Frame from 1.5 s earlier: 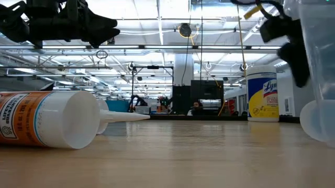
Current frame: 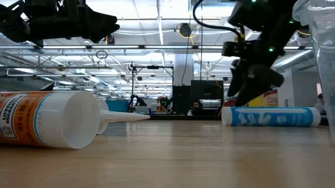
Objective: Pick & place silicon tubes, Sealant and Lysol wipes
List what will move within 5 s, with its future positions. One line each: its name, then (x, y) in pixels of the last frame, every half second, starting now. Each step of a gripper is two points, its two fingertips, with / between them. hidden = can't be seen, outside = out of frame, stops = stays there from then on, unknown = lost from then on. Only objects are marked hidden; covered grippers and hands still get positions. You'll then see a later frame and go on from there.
blue and white silicone tube: (271, 116) (262, 116) (253, 116) (246, 115) (246, 115) (246, 115) (246, 115) (246, 115) (246, 115) (246, 115) (238, 115)
clear plastic bin: (328, 70) (327, 70) (327, 70) (327, 70) (327, 70) (331, 68) (331, 68) (331, 68) (331, 68) (323, 70) (311, 73)
robot's right gripper: (231, 106)/(226, 97) (234, 104)/(232, 98) (238, 109)/(239, 103) (224, 89)/(224, 83) (236, 97)/(238, 95) (234, 95)/(235, 94) (237, 73)/(237, 73) (276, 96)/(276, 96) (280, 112)/(280, 112) (260, 109)/(260, 109) (272, 108)/(272, 108)

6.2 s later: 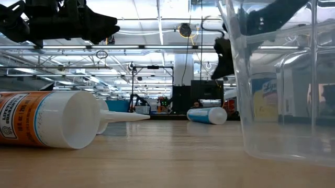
blue and white silicone tube: (206, 115) (188, 115) (175, 115) (171, 115) (167, 115) (165, 115) (163, 116) (161, 116) (160, 116) (164, 116) (175, 116)
robot's right gripper: (208, 78)/(208, 78) (173, 69)/(177, 73) (169, 118)/(181, 117) (178, 126)/(186, 122) (176, 127)/(179, 123) (175, 130)/(176, 125) (176, 132)/(176, 127) (186, 144)/(184, 138) (187, 144)/(185, 139) (198, 144)/(195, 140) (206, 144)/(204, 140)

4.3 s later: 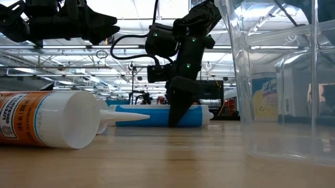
blue and white silicone tube: (160, 116) (170, 115) (183, 116) (222, 116) (228, 116) (212, 101) (191, 68) (184, 43) (185, 40) (186, 41) (182, 43)
robot's left gripper: (121, 27)/(118, 20) (121, 31)/(119, 22) (121, 32)/(119, 22) (121, 31)/(119, 22) (121, 32)/(118, 22) (121, 31)/(118, 22) (121, 30)/(119, 19) (130, 30)/(128, 22) (162, 24)/(162, 17) (180, 24)/(182, 17) (176, 25)/(178, 20)
robot's right gripper: (191, 144)/(188, 139) (201, 144)/(199, 140) (216, 145)/(214, 141) (235, 132)/(234, 130) (229, 126)/(230, 125) (212, 113)/(212, 113) (185, 74)/(185, 75) (180, 54)/(181, 55) stops

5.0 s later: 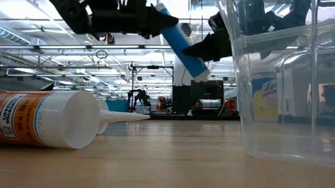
blue and white silicone tube: (182, 43) (116, 52) (79, 70) (74, 84) (79, 92) hidden hidden hidden hidden hidden hidden
robot's left gripper: (176, 25)/(178, 20) (116, 33)/(123, 34) (89, 59)/(96, 62) (88, 75)/(93, 80) (88, 75)/(96, 82) (96, 74)/(101, 79) (125, 32)/(126, 26) (118, 29)/(113, 14) (117, 55)/(112, 40) (78, 69)/(72, 55) (42, 97)/(30, 87)
robot's right gripper: (180, 53)/(180, 55) (180, 54)/(180, 57) (181, 57)/(181, 59) (181, 57)/(181, 60) (181, 58)/(181, 60) (181, 58)/(181, 61) (181, 59)/(181, 61) (181, 59)/(181, 61) (181, 58)/(181, 61) (181, 60)/(181, 61) (182, 61)/(181, 61)

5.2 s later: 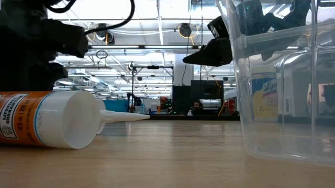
orange sealant tube with white nozzle: (52, 116) (48, 116) (43, 116) (35, 116) (38, 115) (48, 112) (57, 109) (90, 98) (120, 63) (127, 43) (127, 41)
robot's left gripper: (38, 114)/(18, 111) (53, 114)/(46, 121) (41, 117)/(37, 123) (36, 128)/(33, 135) (42, 112)/(37, 118) (47, 98)/(41, 104) (62, 106)/(63, 109) (92, 112)/(93, 111) (130, 73)/(128, 69) (138, 47)/(134, 42) (137, 48)/(133, 42)
robot's right gripper: (181, 61)/(181, 61) (182, 62)/(181, 62) (182, 62)/(181, 62) (182, 63)/(181, 63) (182, 63)/(181, 63) (181, 61)/(181, 61) (181, 61)/(182, 62) (181, 61)/(182, 62) (175, 59)/(177, 62) (149, 41)/(150, 47) (128, 22)/(129, 30)

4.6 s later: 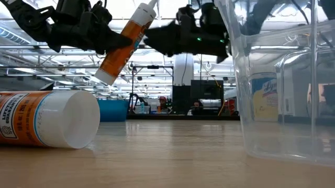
orange sealant tube with white nozzle: (128, 40) (127, 41) (127, 42) (133, 38) (160, 14) hidden hidden hidden hidden hidden hidden
clear plastic bin: (288, 78) (288, 78) (288, 78) (288, 78) (288, 78) (288, 78) (288, 78) (288, 78) (289, 78) (294, 78) (300, 78)
robot's right gripper: (143, 35)/(143, 42) (127, 21)/(128, 29) (126, 26)/(127, 31) (129, 27)/(130, 31) outside outside outside outside outside (330, 68)/(320, 70) (322, 80)/(308, 81)

